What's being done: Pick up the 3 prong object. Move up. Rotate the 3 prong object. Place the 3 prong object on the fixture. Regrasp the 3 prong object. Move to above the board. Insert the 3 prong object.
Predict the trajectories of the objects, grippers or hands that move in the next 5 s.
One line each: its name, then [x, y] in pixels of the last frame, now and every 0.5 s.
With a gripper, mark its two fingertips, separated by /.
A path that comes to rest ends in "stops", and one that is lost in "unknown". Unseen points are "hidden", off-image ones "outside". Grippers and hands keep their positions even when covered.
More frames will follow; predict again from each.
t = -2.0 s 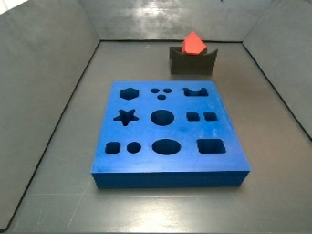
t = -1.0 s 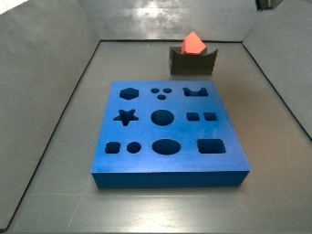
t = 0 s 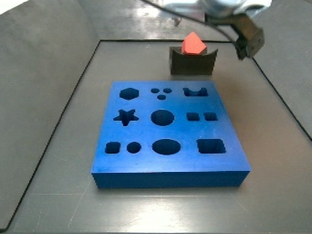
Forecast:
red three-prong object: [194, 46] [194, 46] [194, 46] [201, 30] [209, 14] [214, 1] hidden hidden hidden hidden hidden
gripper: [209, 25]/[178, 25] [206, 43]/[178, 43] [206, 52]/[178, 52] [202, 48]/[189, 48] [219, 16]/[205, 16] outside outside outside outside outside outside

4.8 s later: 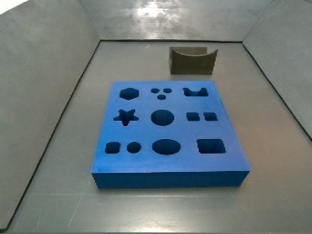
red three-prong object: hidden hidden [157, 4] [157, 11] [157, 24] [159, 40] [159, 52] [159, 62] [159, 65] [160, 67] [159, 69]
gripper: outside outside outside outside [173, 22]/[149, 20] [173, 44]/[153, 40] [173, 56]/[157, 50] [170, 70]/[157, 62] [168, 71]/[157, 63] [167, 72]/[158, 63] [168, 73]/[160, 64]

